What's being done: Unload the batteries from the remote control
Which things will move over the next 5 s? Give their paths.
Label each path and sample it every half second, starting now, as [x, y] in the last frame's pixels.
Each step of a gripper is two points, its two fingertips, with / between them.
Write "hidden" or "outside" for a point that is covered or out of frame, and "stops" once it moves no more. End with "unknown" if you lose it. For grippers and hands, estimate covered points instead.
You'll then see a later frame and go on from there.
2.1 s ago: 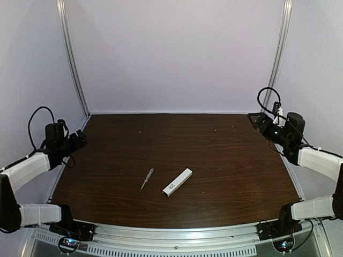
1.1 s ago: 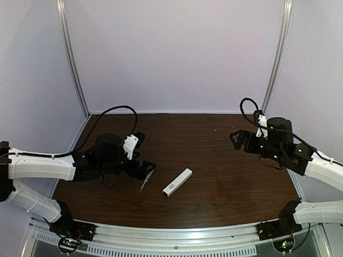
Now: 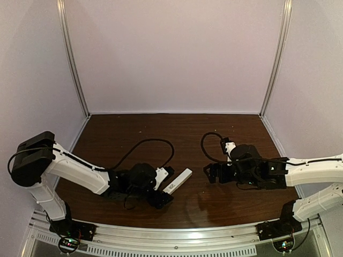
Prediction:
white remote control: [177, 183] [177, 183] [178, 182] [182, 183] [188, 184] [192, 187] [194, 193] [194, 197] [194, 199] [195, 200] [195, 201]
white battery cover: [177, 182] [177, 182] [178, 181] [182, 182] [189, 183] [193, 186] [195, 192] [195, 196] [194, 198] stops
left gripper: [173, 199]/[164, 190] [171, 197]/[164, 189] [171, 195]/[165, 188] [173, 194]/[169, 187] [178, 194]/[173, 188] [180, 196]/[177, 189] [182, 201]/[180, 194] [182, 204]/[180, 196] [181, 206]/[179, 198] stops
right gripper: [203, 169]/[207, 170] [202, 172]/[206, 172] [201, 173]/[205, 173] [202, 174]/[206, 174] [204, 174]/[208, 176] [204, 179]/[208, 182] [200, 188]/[204, 191] [199, 193]/[203, 196] [201, 194]/[204, 197] [203, 194]/[206, 198] [204, 194]/[208, 199]

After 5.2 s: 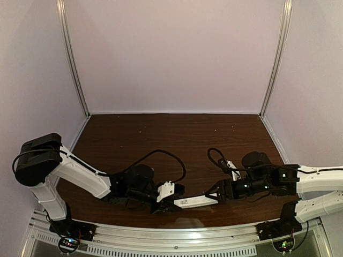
white remote control: [196, 202] [199, 191] [201, 182] [196, 182] [193, 183] [193, 179] [193, 178] [193, 177] [194, 177] [194, 177] [196, 180]
white battery cover: [196, 201] [199, 190] [200, 180] [196, 179] [193, 180] [193, 176] [193, 176] [193, 174] [194, 174] [194, 174] [196, 177]
left gripper: [182, 209]/[179, 201] [185, 201]/[181, 192] [186, 194]/[182, 184] [179, 192]/[176, 182] [175, 192]/[173, 182] [176, 188]/[174, 178] [176, 188]/[174, 177] [176, 187]/[174, 176] [177, 186]/[174, 176] [176, 187]/[174, 175] [174, 191]/[176, 172]
right gripper: [205, 194]/[208, 199] [214, 189]/[216, 183] [219, 184]/[221, 170] [208, 187]/[213, 171] [202, 192]/[209, 174] [201, 191]/[209, 171] [202, 187]/[209, 170] [201, 186]/[208, 170] [202, 183]/[207, 169] [201, 181]/[206, 170] [203, 184]/[207, 173]

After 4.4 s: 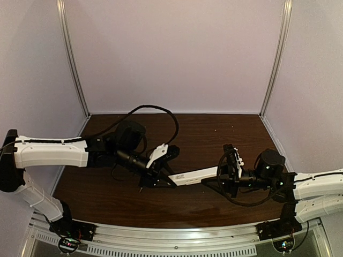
white remote control: [193, 176] [195, 179] [199, 176] [197, 176] [188, 177] [186, 169] [186, 163] [185, 161] [184, 162] [183, 167] [185, 170]
white battery cover: [193, 173] [195, 177] [200, 173] [197, 173] [188, 174] [186, 166] [186, 159] [186, 157] [185, 158] [183, 165] [185, 168]
left gripper: [176, 186]/[174, 175] [174, 190]/[175, 172] [166, 193]/[169, 168] [168, 190]/[172, 167] [170, 186]/[173, 165] [169, 181]/[169, 162] [170, 174]/[168, 160] [171, 169]/[168, 158] [169, 168]/[167, 158] [168, 172]/[166, 162] [170, 175]/[168, 164]
right gripper: [201, 181]/[206, 170] [203, 184]/[207, 173] [207, 180]/[211, 170] [206, 181]/[210, 170] [196, 182]/[200, 170] [194, 174]/[199, 163] [194, 169]/[199, 157] [194, 166]/[199, 155] [197, 160]/[202, 151] [202, 157]/[208, 153] [195, 165]/[200, 167]

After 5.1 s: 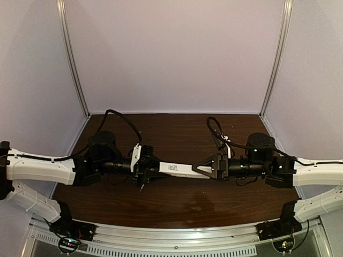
white remote control: [185, 170] [187, 171] [187, 171] [187, 171] [190, 174] [191, 174] [192, 174] [191, 180] [192, 183] [194, 182] [196, 172]
white battery cover: [186, 169] [188, 170] [188, 170] [188, 169] [190, 172] [191, 173] [192, 173] [191, 179] [192, 182] [194, 180] [197, 170]
left gripper: [171, 176]/[169, 164] [171, 177]/[170, 165] [171, 177]/[170, 165] [172, 176]/[171, 165] [175, 178]/[174, 168] [176, 179]/[175, 168] [176, 180]/[175, 169] [175, 185]/[175, 175] [178, 189]/[177, 179] [181, 187]/[179, 177] [184, 178]/[182, 169]
right gripper: [192, 168]/[197, 171] [193, 171]/[198, 173] [195, 171]/[199, 173] [200, 172]/[204, 174] [197, 175]/[201, 177] [197, 175]/[201, 177] [200, 175]/[204, 177] [199, 179]/[203, 182] [199, 184]/[203, 186] [204, 180]/[207, 183] [207, 164]/[211, 169]

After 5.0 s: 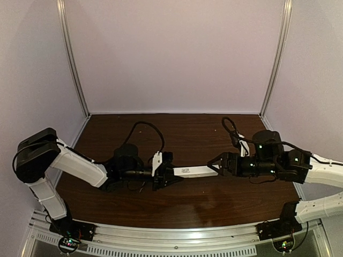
white battery cover: [197, 170] [196, 172] [195, 173] [195, 174] [195, 174] [195, 173] [195, 173] [194, 173] [194, 172] [190, 170] [193, 162]
right gripper: [207, 164]/[211, 169] [208, 166]/[212, 171] [210, 169]/[213, 172] [211, 172]/[213, 174] [212, 173]/[214, 175] [212, 174]/[214, 176] [213, 174]/[215, 176] [211, 175]/[213, 176] [208, 174]/[210, 176] [204, 172]/[202, 175] [206, 162]/[204, 166]

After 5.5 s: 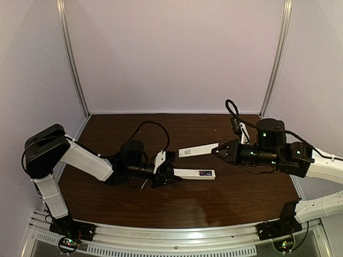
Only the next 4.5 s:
white remote control: [193, 174] [194, 173] [194, 173] [194, 173] [193, 178] [190, 186] [187, 189] [188, 183] stops
white battery cover: [199, 150] [211, 150] [215, 154] [213, 164] [212, 166] [212, 167] hidden [212, 167] stops
left gripper: [183, 179]/[181, 170] [183, 179]/[181, 169] [183, 178]/[181, 169] [183, 178]/[181, 169] [182, 182]/[181, 173] [178, 188]/[179, 179] [175, 190]/[177, 181] [177, 186]/[177, 177] [178, 186]/[178, 178] [180, 186]/[179, 177]
right gripper: [212, 150]/[211, 153] [221, 150]/[221, 153] [225, 154]/[225, 156] [225, 157]/[226, 159] [226, 155]/[229, 157] [209, 171]/[214, 172] [192, 190]/[200, 188] [195, 180]/[199, 182] [203, 172]/[207, 175] [208, 168]/[211, 171]

